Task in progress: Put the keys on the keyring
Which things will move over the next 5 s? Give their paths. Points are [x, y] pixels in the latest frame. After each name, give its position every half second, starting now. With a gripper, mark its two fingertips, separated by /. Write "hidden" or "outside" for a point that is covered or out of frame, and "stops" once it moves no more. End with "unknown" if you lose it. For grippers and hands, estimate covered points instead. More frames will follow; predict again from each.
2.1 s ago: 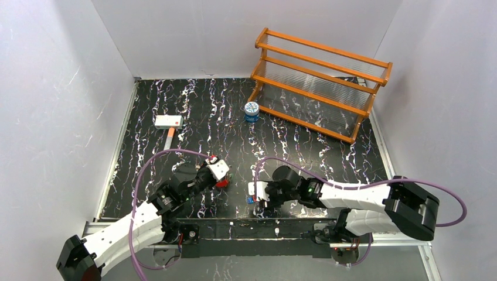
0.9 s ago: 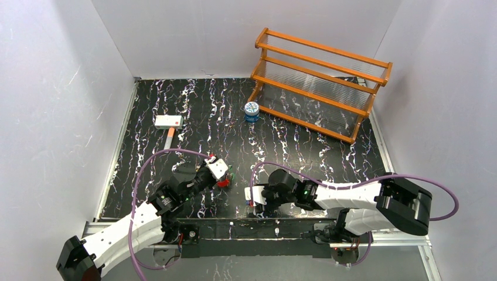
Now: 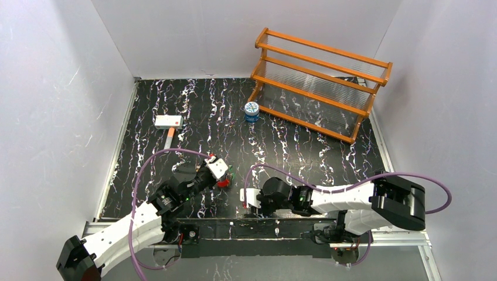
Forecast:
keyring with red and green tagged keys: [226, 179] [226, 179] [231, 179] [237, 183] [238, 186] stops
robot's left gripper: [227, 167]/[227, 167] [227, 167]/[227, 167] [230, 168]/[230, 168] [237, 174]/[237, 174] [241, 177]/[241, 177] stops
robot's right gripper: [256, 206]/[256, 198] [258, 197]/[258, 197] [260, 175]/[260, 175] [251, 168]/[251, 168] [247, 167]/[247, 167] [246, 175]/[246, 175] [249, 171]/[249, 171] [250, 175]/[250, 175] [247, 176]/[247, 176] [245, 175]/[245, 175] [242, 175]/[242, 175]

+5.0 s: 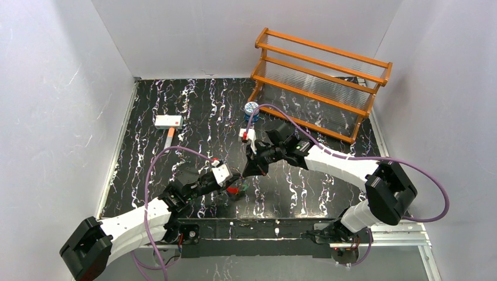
key with blue tag: hidden hidden [247, 181] [246, 181] [252, 184] [260, 183] [265, 181] [265, 181] [264, 182] [262, 174] [259, 169]
robot's right gripper: [242, 175]/[242, 175] [242, 175]/[242, 175] [240, 174]/[240, 174] [241, 171]/[241, 171] [244, 172]/[244, 172] [249, 170]/[249, 170] [261, 172]/[269, 167] [262, 173]/[271, 172] [263, 176]/[267, 176] [263, 171]/[263, 171] [260, 164]/[260, 164]

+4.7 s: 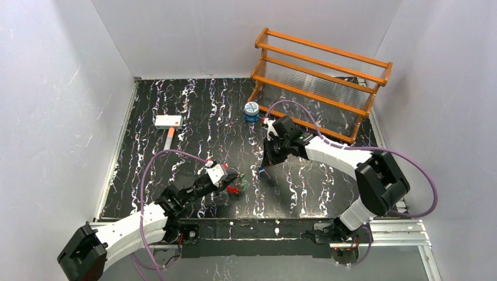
key with blue tag: [262, 170] [258, 168] [246, 172] [245, 175] [244, 177] [245, 178] [245, 180] [243, 177] stops
robot's right gripper: [262, 165]/[262, 165] [257, 166]/[257, 166] [243, 167]/[243, 167] [244, 171]/[244, 171] [243, 173]/[243, 173] [245, 174]/[245, 174] [244, 178]/[244, 178] [245, 175]/[245, 175] [245, 172]/[245, 172] [244, 177]/[244, 177] [243, 176]/[243, 176]

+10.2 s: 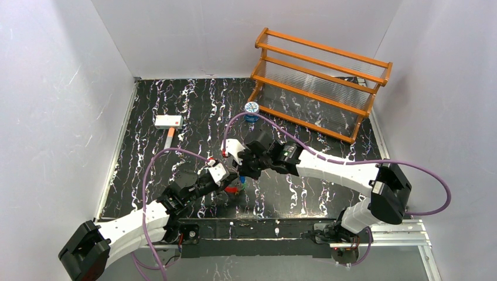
robot's right gripper: [239, 175]/[239, 175] [240, 171]/[240, 171] [243, 170]/[243, 170] [244, 175]/[250, 160] [241, 175]/[250, 153] [248, 181]/[253, 158] [249, 170]/[249, 161] [245, 178]/[243, 169] [244, 172]/[244, 172] [245, 171]/[245, 171] [245, 174]/[243, 161]

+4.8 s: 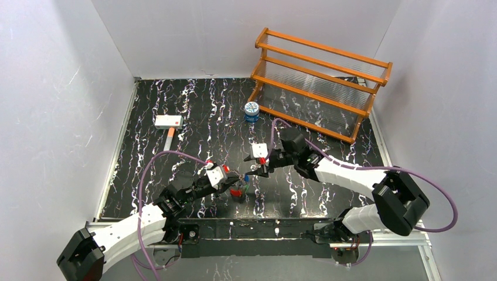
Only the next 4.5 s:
keyring with red and green tagged keys: [238, 186] [238, 186] [238, 186] [238, 186] [238, 186] [241, 177] [245, 168] [241, 177] [236, 179] [236, 180]
key with blue tag: [246, 179] [246, 179] [246, 180] [246, 181] [247, 180] [249, 171] [249, 164] [247, 175] [243, 179] [244, 179]
robot's left gripper: [240, 178]/[240, 178] [240, 179]/[240, 179] [240, 179]/[240, 179] [240, 179]/[240, 179] [240, 178]/[240, 178] [230, 160]/[237, 172] [221, 150]/[233, 166] [234, 163]/[238, 172] [238, 170]/[240, 176] [237, 174]/[238, 177]
robot's right gripper: [245, 174]/[244, 161] [244, 178]/[242, 169] [243, 178]/[242, 174] [243, 179]/[241, 175] [242, 177]/[242, 177] [244, 164]/[244, 164] [245, 156]/[245, 156] [241, 172]/[241, 172] stops

